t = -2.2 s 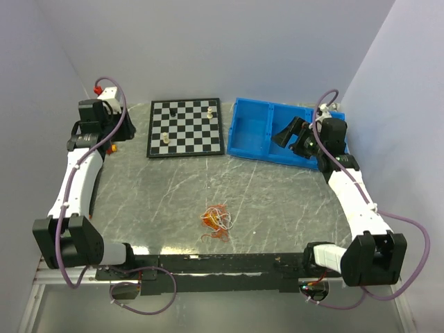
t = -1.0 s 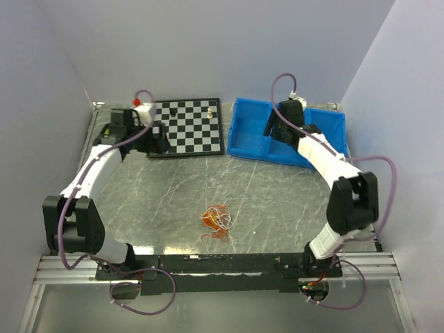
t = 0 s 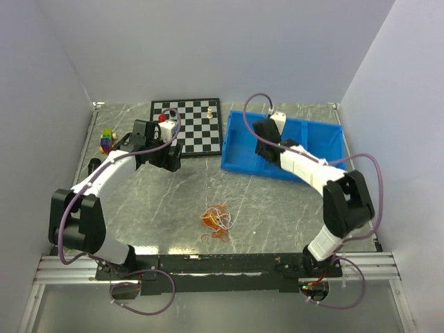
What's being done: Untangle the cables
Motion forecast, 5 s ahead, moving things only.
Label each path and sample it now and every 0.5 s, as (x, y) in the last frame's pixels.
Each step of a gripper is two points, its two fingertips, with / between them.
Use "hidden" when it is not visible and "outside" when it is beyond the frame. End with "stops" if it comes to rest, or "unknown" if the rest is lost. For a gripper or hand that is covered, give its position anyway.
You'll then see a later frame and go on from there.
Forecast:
blue three-compartment bin: (283, 147) (278, 168) (267, 183) (250, 179) (242, 177) stops
orange cable: (216, 216) (216, 217) (215, 220) (214, 221) (214, 222) (214, 223) (215, 224) (220, 230) stops
white cable: (220, 219) (220, 220) (221, 223) (220, 225) (220, 226) (220, 227) (220, 229) (223, 236) (225, 238) stops
white cable: (216, 218) (216, 219) (216, 221) (216, 223) (215, 224) (216, 226) (217, 228) (220, 234) (222, 237) stops
yellow cable: (214, 220) (213, 221) (213, 223) (212, 225) (212, 226) (212, 228) (214, 230) (217, 236) stops
orange cable: (216, 230) (215, 230) (214, 233) (213, 235) (213, 235) (214, 236) (215, 238) (218, 244) (221, 246) stops
robot's left gripper: (162, 158)/(180, 166) (158, 155)/(178, 163) (156, 155)/(176, 164) (155, 157)/(175, 166) (154, 164)/(173, 175) (166, 172)/(182, 187) (167, 168)/(185, 181) (164, 160)/(183, 172) (167, 159)/(186, 172) (188, 194)/(199, 214) (202, 211)/(208, 233)
robot's right gripper: (262, 148)/(266, 149) (258, 176)/(262, 177) (244, 188)/(248, 188) (227, 184)/(232, 184) (221, 204)/(235, 202) (218, 233)/(230, 227) (218, 234)/(219, 234) (228, 247)/(229, 247) (229, 242)/(239, 237) (229, 238)/(233, 236) (231, 236)/(231, 236)

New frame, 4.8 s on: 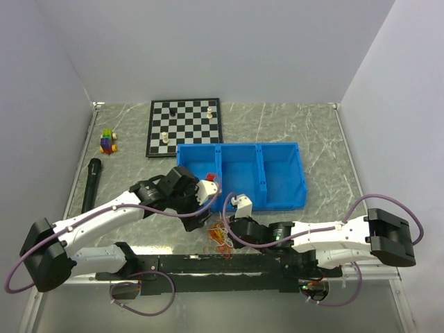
orange cable: (219, 230) (224, 232) (226, 232) (228, 233) (231, 234) (231, 236) (227, 232) (215, 221) (192, 184) (164, 143) (162, 146)
white cable: (225, 237) (230, 240) (233, 240) (236, 241) (236, 242) (237, 243) (236, 241) (232, 234) (226, 228) stops
white cable: (222, 236) (227, 238) (229, 238) (231, 239) (233, 240) (234, 241) (231, 239) (225, 230) (210, 218) (197, 221) (195, 221)
yellow cable: (217, 236) (221, 239) (224, 239) (226, 240) (227, 242) (228, 242) (225, 239) (220, 230) (203, 221) (185, 230) (180, 231)
orange cable: (220, 246) (224, 247) (228, 248) (230, 248) (232, 250) (233, 250) (230, 248) (223, 238) (206, 225) (188, 232) (187, 234)
robot's left gripper: (195, 204)/(203, 226) (207, 214)/(211, 236) (212, 223)/(213, 232) (213, 223)/(214, 229) (217, 230)/(217, 247) (219, 238)/(219, 242) (213, 236)/(213, 236) (201, 212)/(201, 212) (180, 163)/(180, 163) (132, 121)/(132, 121) (149, 132)/(150, 133)
robot's right gripper: (229, 234)/(229, 234) (236, 240)/(236, 240) (241, 241)/(241, 241) (245, 241)/(245, 241) (245, 242)/(245, 242) (244, 243)/(244, 243) (245, 243)/(245, 243) (244, 243)/(244, 243) (244, 243)/(244, 243) (246, 243)/(246, 243) (252, 236)/(252, 236)

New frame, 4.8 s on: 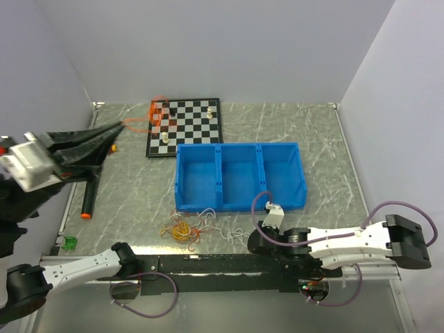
orange cable: (151, 118) (180, 192) (187, 211) (187, 212) (187, 212) (186, 210) (186, 211) (187, 211) (186, 200) (186, 178) (190, 174)
robot's left gripper: (126, 121)/(127, 122) (182, 152)/(182, 152) (192, 189)/(197, 213) (193, 198)/(197, 218) (197, 206)/(197, 206) (200, 187)/(202, 196) (191, 200)/(195, 219) (192, 205)/(194, 215) (194, 201)/(194, 201) (198, 149)/(198, 149) (200, 151)/(200, 151)

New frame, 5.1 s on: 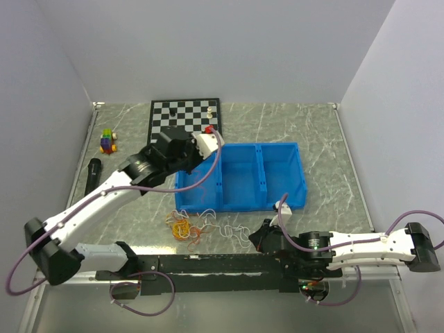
orange cable: (197, 180) (195, 175) (193, 172) stops
white cable: (230, 232) (230, 232) (234, 226) (245, 209) (249, 204) (238, 218) (237, 219) (237, 218) (236, 218) (235, 215) (264, 202)
robot's left gripper: (202, 154)/(202, 154) (193, 148)/(205, 163) (204, 188)/(210, 208) (188, 216)/(190, 237) (184, 227)/(184, 227) (187, 222)/(187, 223) (185, 223)/(186, 223) (181, 228)/(181, 228) (181, 228)/(181, 228) (179, 226)/(179, 226) (176, 228)/(176, 229)
robot's right gripper: (251, 237)/(251, 237) (250, 237)/(250, 237) (256, 226)/(256, 226) (270, 203)/(270, 203) (290, 192)/(290, 192) (251, 233)/(269, 229) (222, 235)/(237, 225) (215, 229)/(226, 219) (218, 224)/(221, 221) (232, 221)/(232, 221) (264, 195)/(264, 195)

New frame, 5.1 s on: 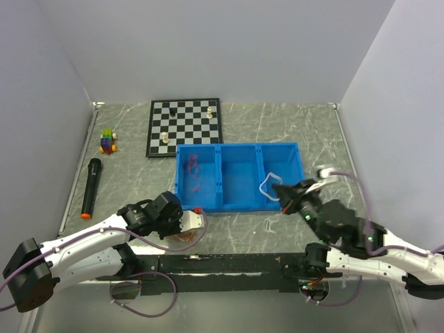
white cable: (270, 199) (286, 175) (286, 158) (280, 172) (277, 185) (282, 194) stops
yellow cable: (177, 232) (177, 232) (176, 231) (171, 230) stops
robot's left gripper: (176, 228)/(176, 229) (176, 227)/(177, 227) (179, 222)/(179, 226) (182, 205)/(185, 222) (181, 202)/(184, 219) (180, 204)/(183, 222) (180, 199)/(185, 222) (179, 191)/(186, 214) (170, 199)/(178, 221) (163, 203)/(172, 225) (165, 201)/(174, 222)
robot's right gripper: (271, 184)/(271, 184) (293, 146)/(293, 146) (299, 130)/(299, 130) (289, 150)/(289, 150) (288, 166)/(288, 166) (275, 162)/(293, 167) (240, 175)/(264, 173) (233, 189)/(256, 187) (227, 216)/(243, 212) (209, 227)/(223, 220) (208, 222)/(209, 221)

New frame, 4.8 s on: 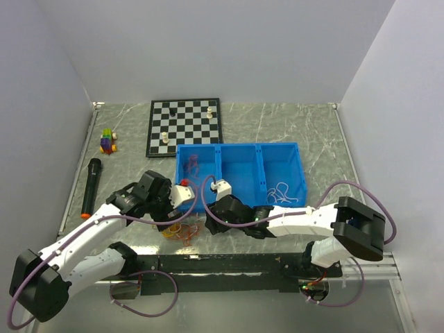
white cable: (189, 225) (191, 224) (201, 220) (212, 215) (204, 230) (201, 234) (199, 234) (199, 234) (200, 234) (205, 229) (206, 228)
robot's left gripper: (164, 201)/(173, 222) (166, 204)/(173, 225) (169, 219)/(169, 220) (174, 211)/(174, 211) (163, 202)/(169, 219) (165, 200)/(171, 219) (164, 200)/(171, 217) (167, 203)/(173, 219) (173, 211)/(173, 212) (168, 206)/(173, 217) (173, 202)/(178, 216)
robot's right gripper: (206, 224)/(216, 219) (210, 220)/(210, 220) (229, 223)/(229, 223) (253, 207)/(253, 207) (265, 190)/(265, 190) (223, 225)/(237, 216) (204, 243)/(217, 234) (210, 243)/(211, 242) (214, 245)/(214, 245) (227, 237)/(227, 237) (230, 240)/(230, 240)

